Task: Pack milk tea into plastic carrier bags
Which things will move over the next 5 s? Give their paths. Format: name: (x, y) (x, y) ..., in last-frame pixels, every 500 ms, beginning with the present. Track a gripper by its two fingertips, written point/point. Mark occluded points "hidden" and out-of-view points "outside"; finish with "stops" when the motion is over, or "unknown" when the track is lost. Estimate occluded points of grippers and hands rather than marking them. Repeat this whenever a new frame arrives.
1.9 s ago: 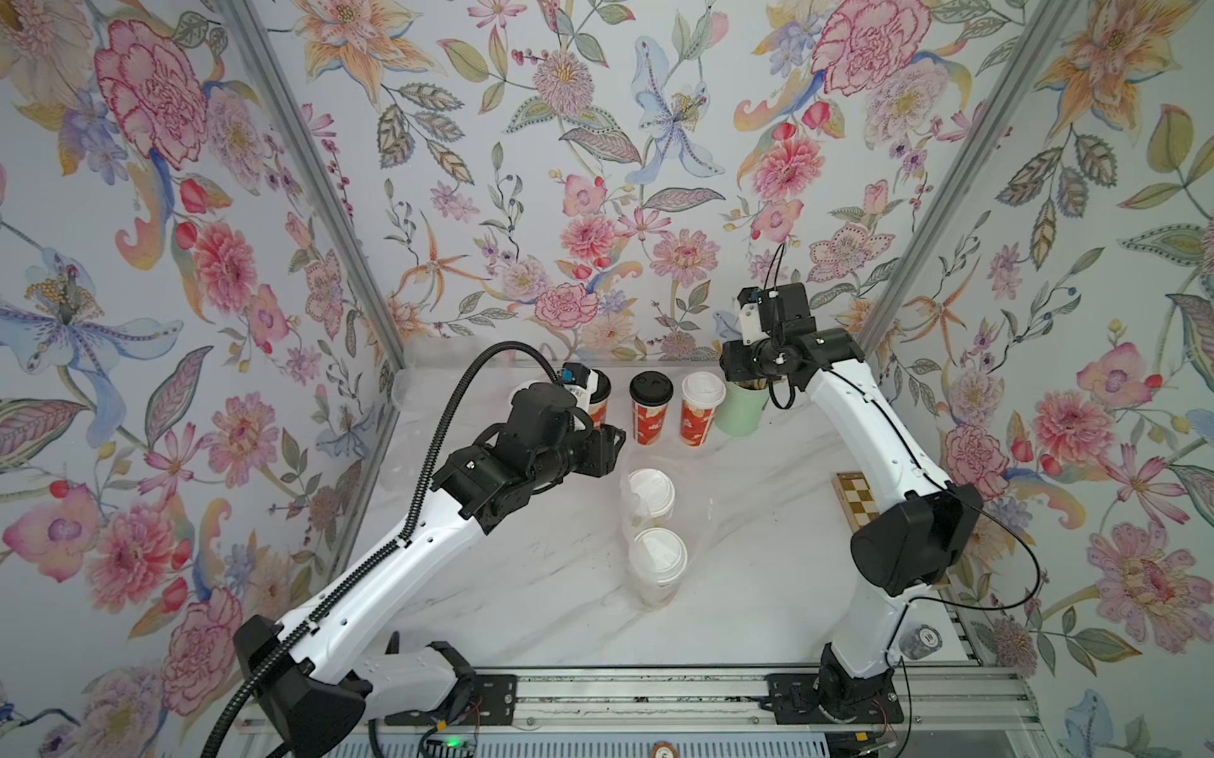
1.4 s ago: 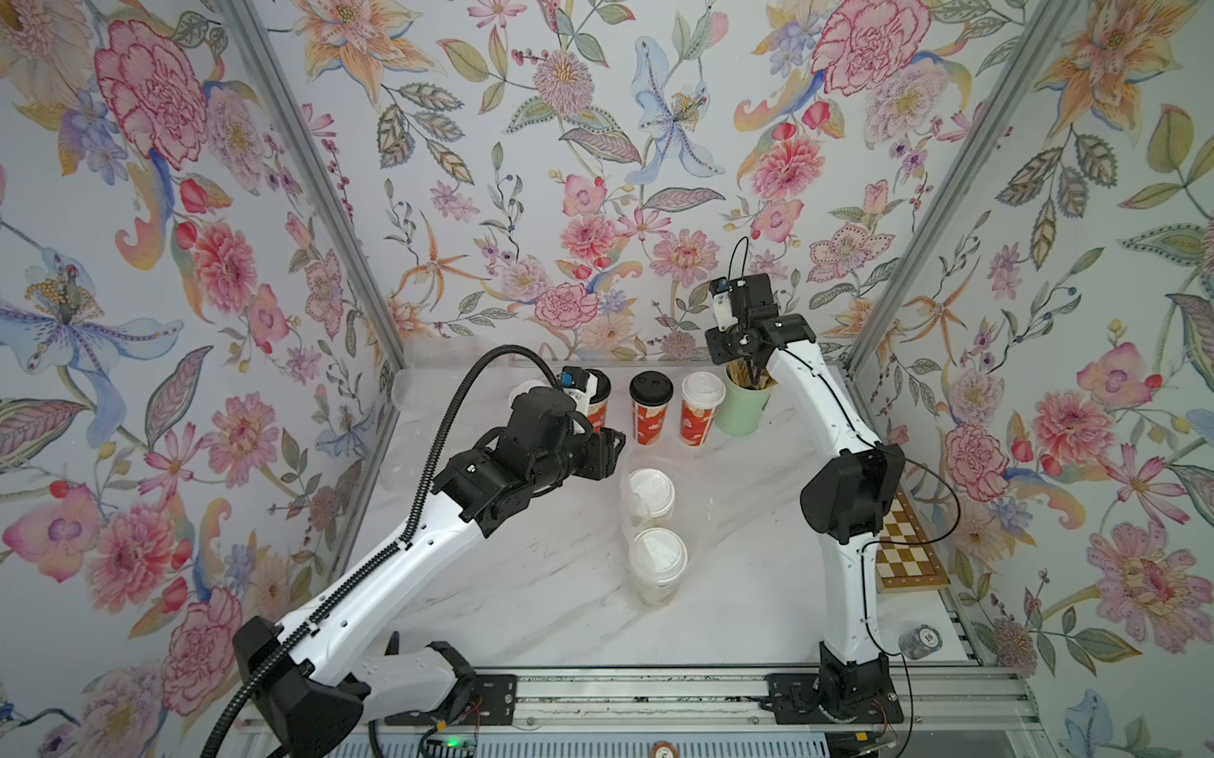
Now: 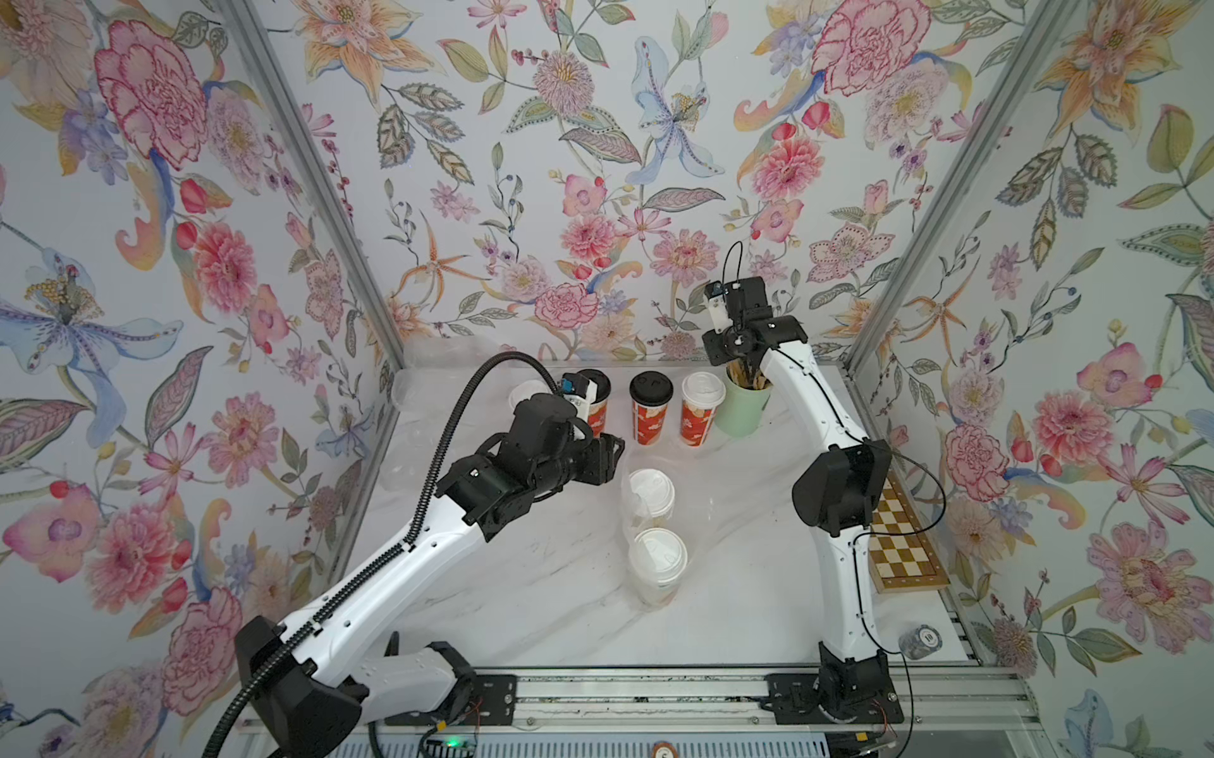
brown paper-wrapped straw: (740, 379) (740, 378) (740, 368) (739, 353) (741, 335) (690, 379) (660, 415) (645, 441) (641, 459) (640, 467) (639, 474)
robot's left gripper: (593, 440)/(622, 444) (592, 441)/(621, 445) (592, 439)/(621, 443) (595, 439)/(624, 444) (607, 438)/(640, 446) (614, 453)/(638, 462) (632, 445)/(634, 445) (631, 442)/(632, 443) (624, 443)/(625, 443) stops
robot's right gripper: (711, 342)/(725, 337) (711, 349)/(717, 347) (717, 326)/(721, 324) (740, 288)/(742, 288) (764, 266)/(764, 266) (698, 327)/(698, 327) (659, 375)/(659, 375) (651, 388)/(651, 388) (644, 406)/(644, 406) (631, 442)/(632, 441) (634, 425)/(650, 415)

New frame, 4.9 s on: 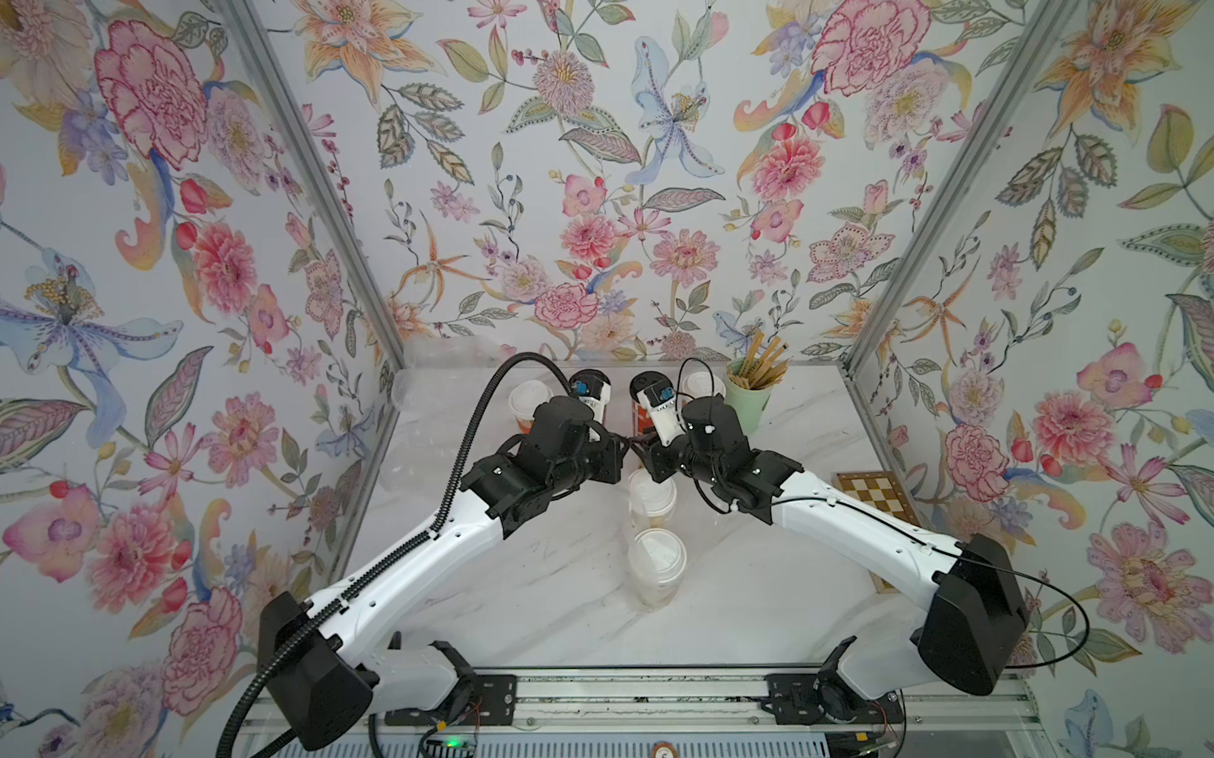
robot's right gripper: (631, 439)/(644, 431) (705, 356)/(722, 350) (765, 347)/(780, 348) (758, 359)/(771, 360) (753, 363)/(763, 364) (756, 353)/(758, 353) (782, 321)/(789, 321) (754, 363)/(768, 363) (751, 363)/(761, 363) (754, 363)/(755, 363) (778, 331)/(778, 331)

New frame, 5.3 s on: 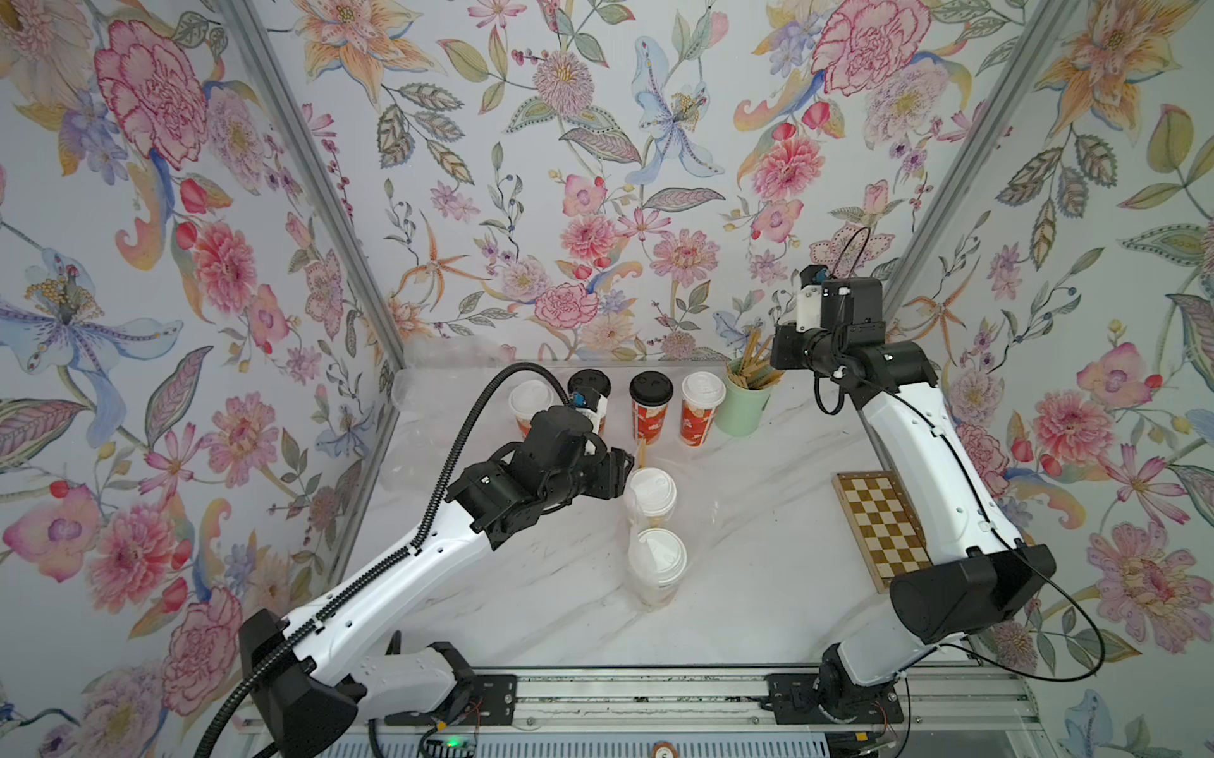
brown paper-wrapped straw: (755, 370) (742, 371) (687, 485) (692, 532) (694, 554) (692, 561) hidden hidden hidden (673, 572) (673, 572)
robot's left gripper: (601, 456)/(633, 462) (605, 483)/(640, 494) (630, 521)/(658, 535) (643, 542)/(648, 545) (651, 543)/(652, 543) (654, 541)/(654, 541) (653, 543)/(653, 543) (655, 541)/(656, 541) (633, 525)/(655, 533) (616, 486)/(654, 496) (630, 493)/(646, 498)
robot's right gripper: (781, 336)/(781, 336) (777, 350)/(777, 350) (719, 452)/(719, 452) (715, 504)/(715, 504) (705, 521)/(706, 521) (686, 538)/(686, 538) (662, 560)/(662, 560) (659, 572)/(659, 571) (663, 534)/(683, 527) (684, 494)/(718, 489) (690, 503)/(702, 501)

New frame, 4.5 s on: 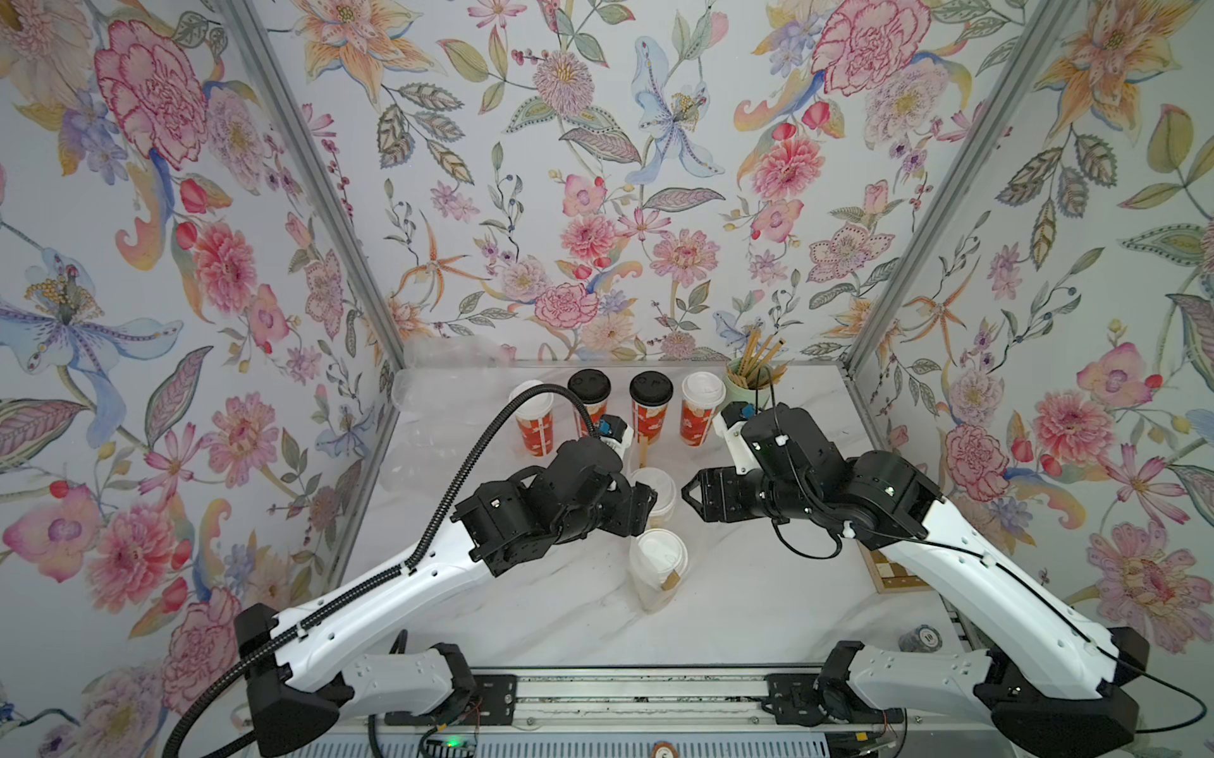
brown paper-wrapped straw: (639, 474) (639, 474) (639, 474) (674, 459) (740, 423) (810, 397) (825, 371) (823, 368) (874, 373) stops
brown paper-wrapped straw: (673, 572) (673, 572) (673, 571) (696, 559) (746, 521) (809, 489) (828, 459) (822, 450) (859, 448) stops
clear plastic carrier bag: (660, 534) (660, 534) (660, 533) (685, 516) (740, 478) (810, 447) (825, 415) (825, 408) (860, 411) stops
pale milk tea cup with white lid: (651, 504) (651, 504) (652, 504) (681, 493) (740, 459) (807, 430) (821, 402) (821, 397) (863, 405) stops
pale milk tea cup with white lid: (658, 568) (658, 568) (658, 567) (681, 544) (734, 502) (799, 472) (817, 440) (821, 433) (854, 432) stops
robot's left gripper: (616, 486)/(654, 496) (630, 493)/(646, 498) (643, 489)/(643, 489) (664, 470)/(664, 470) (727, 426)/(728, 426) (793, 389)/(793, 390) (789, 368)/(789, 368) (780, 369)/(782, 370) (770, 368)/(784, 375) (775, 363)/(790, 371) (767, 379)/(783, 387)
robot's right gripper: (684, 494)/(718, 489) (690, 503)/(702, 501) (696, 501)/(696, 501) (715, 470)/(715, 470) (791, 435)/(791, 435) (881, 406)/(881, 406) (896, 372)/(896, 372) (899, 366)/(899, 366) (910, 358)/(910, 359) (887, 343)/(887, 343) (888, 337)/(896, 346)

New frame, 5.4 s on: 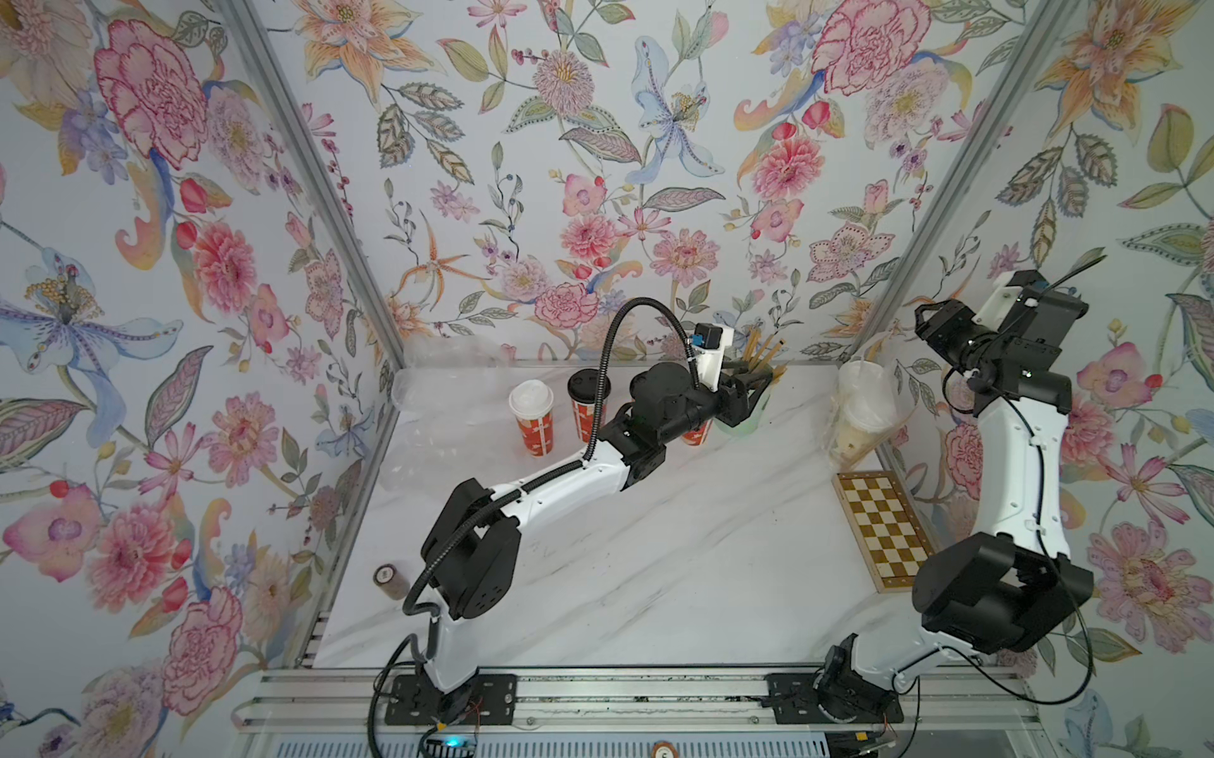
clear plastic carrier bag: (451, 447) (451, 447) (451, 447) (451, 447) (451, 447) (459, 455) (465, 460) (521, 470) (596, 484) (641, 493) (657, 490)
robot's left gripper: (750, 366)/(771, 375) (615, 398)/(641, 404) (505, 440)/(536, 445) (496, 440)/(528, 447) (496, 438)/(527, 445) (493, 454)/(524, 462) (506, 468)/(517, 470) (523, 445)/(524, 445) (580, 440)/(580, 440) (629, 443)/(629, 443) (632, 446)/(632, 446)
robot's right gripper: (919, 308)/(937, 323) (801, 351)/(825, 361) (765, 397)/(790, 404) (765, 406)/(790, 413) (767, 405)/(793, 413) (767, 405)/(792, 413) (767, 410)/(792, 417) (756, 408)/(781, 414) (702, 427)/(727, 427) (655, 471)/(683, 467) (668, 488)/(669, 488)

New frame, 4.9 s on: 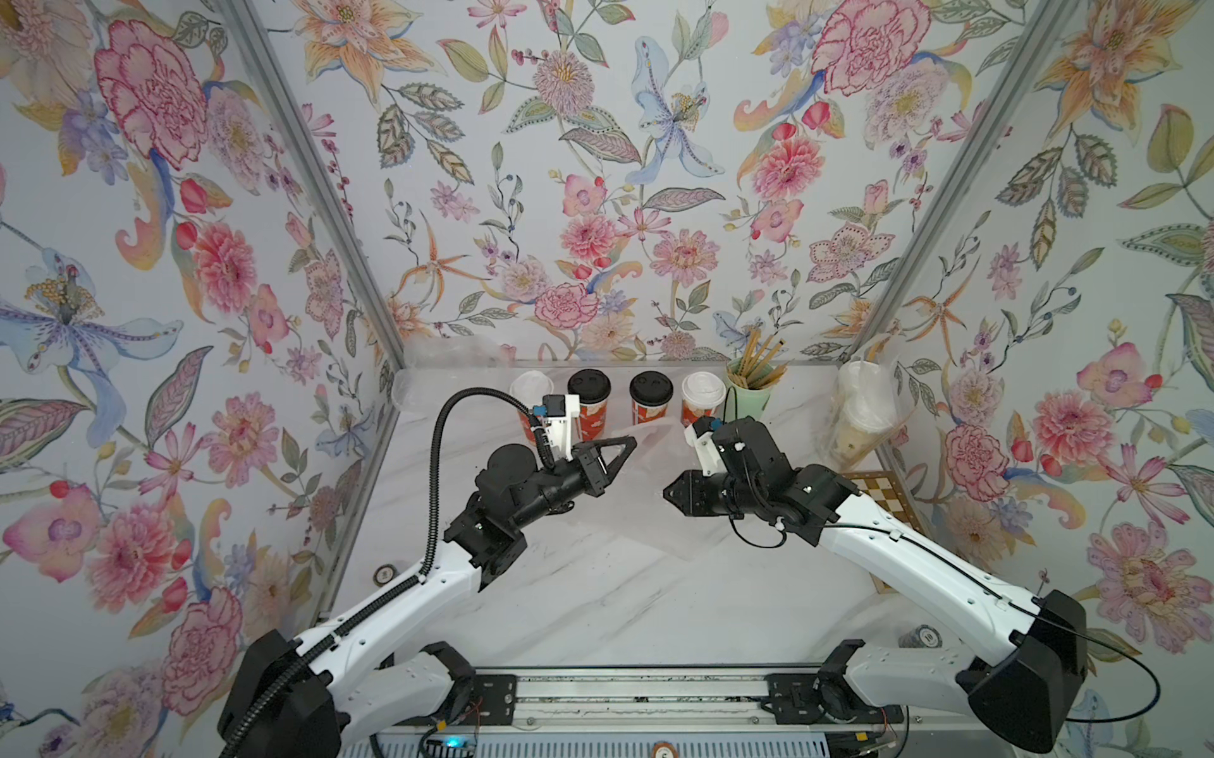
clear plastic carrier bag: (658, 491) (651, 485) (646, 521) (643, 535) (643, 535) (643, 536) (649, 514) (641, 506) (641, 504) (640, 516) (638, 525)
robot's left gripper: (635, 442)/(635, 442) (605, 471)/(608, 471) (589, 483)/(613, 485) (591, 479)/(627, 490) (576, 461)/(617, 475) (614, 484)/(628, 489) (622, 481)/(623, 481) (630, 478)/(630, 478) (623, 472)/(624, 472) (589, 474)/(589, 474) (578, 482)/(604, 484)
robot's right gripper: (664, 492)/(672, 492) (688, 470)/(688, 470) (665, 504)/(665, 504) (656, 517)/(657, 517) (654, 522)/(654, 522) (655, 521)/(655, 521) (661, 503)/(686, 497) (644, 482)/(671, 479) (655, 465)/(655, 465) (676, 475)/(676, 475) (655, 496)/(662, 496)

